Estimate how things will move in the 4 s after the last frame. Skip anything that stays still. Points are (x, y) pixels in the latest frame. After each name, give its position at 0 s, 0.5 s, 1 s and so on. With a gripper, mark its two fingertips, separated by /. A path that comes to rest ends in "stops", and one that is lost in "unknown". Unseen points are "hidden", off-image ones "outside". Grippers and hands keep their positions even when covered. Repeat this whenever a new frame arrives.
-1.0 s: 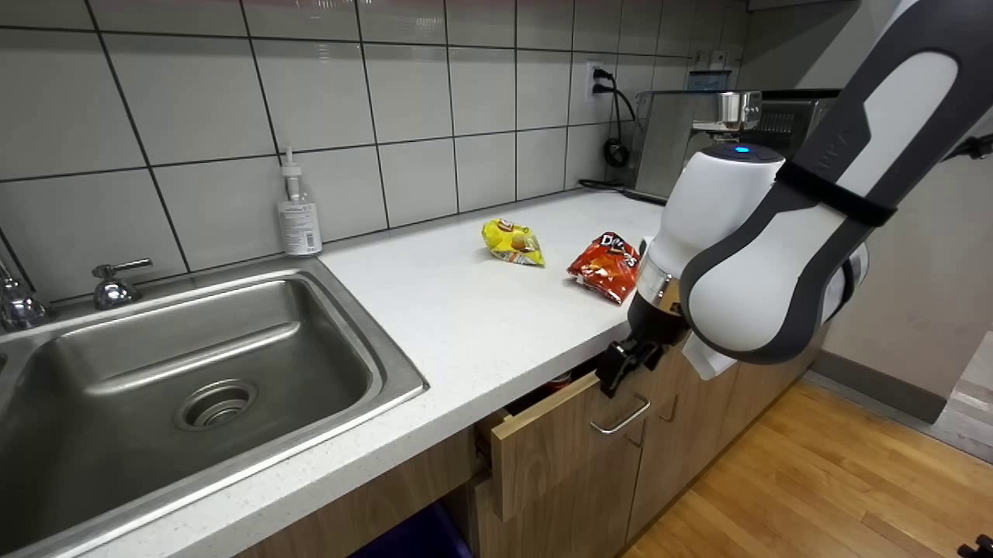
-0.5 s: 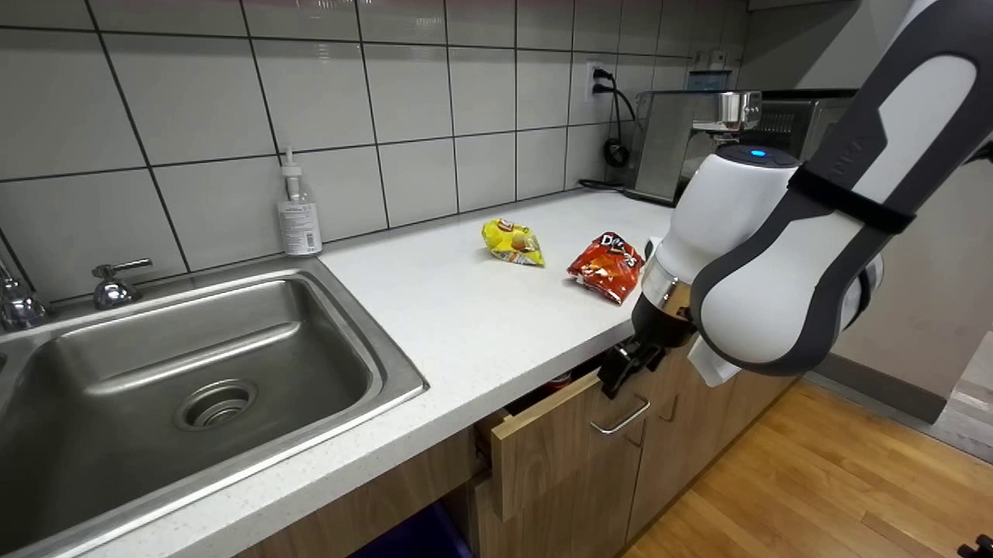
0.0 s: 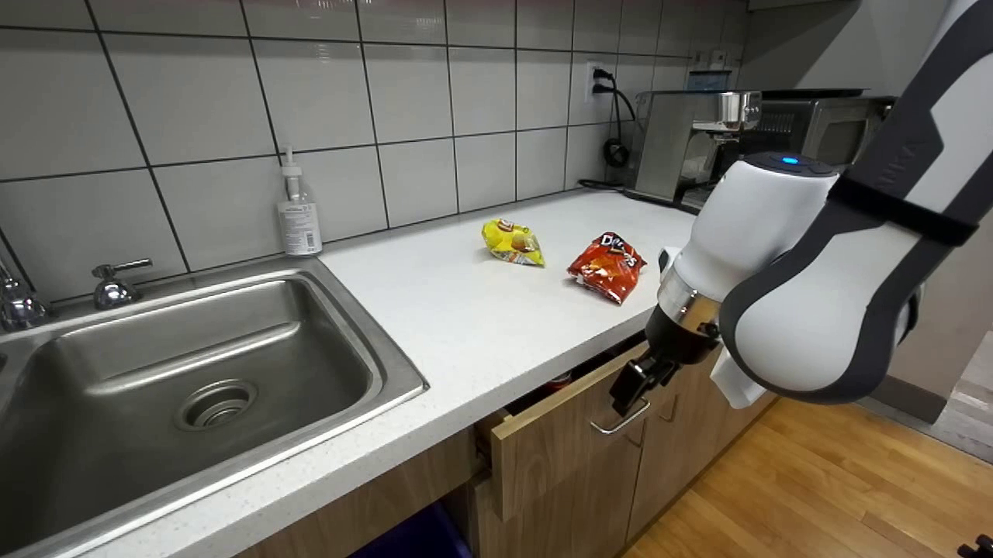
gripper: (656, 380)/(621, 411) (665, 384)/(630, 417) (669, 383)/(633, 418) (675, 373)/(637, 407) (680, 354)/(640, 384) (689, 343)/(651, 369) (703, 337)/(665, 362) (699, 332)/(657, 357) (697, 332)/(655, 356)

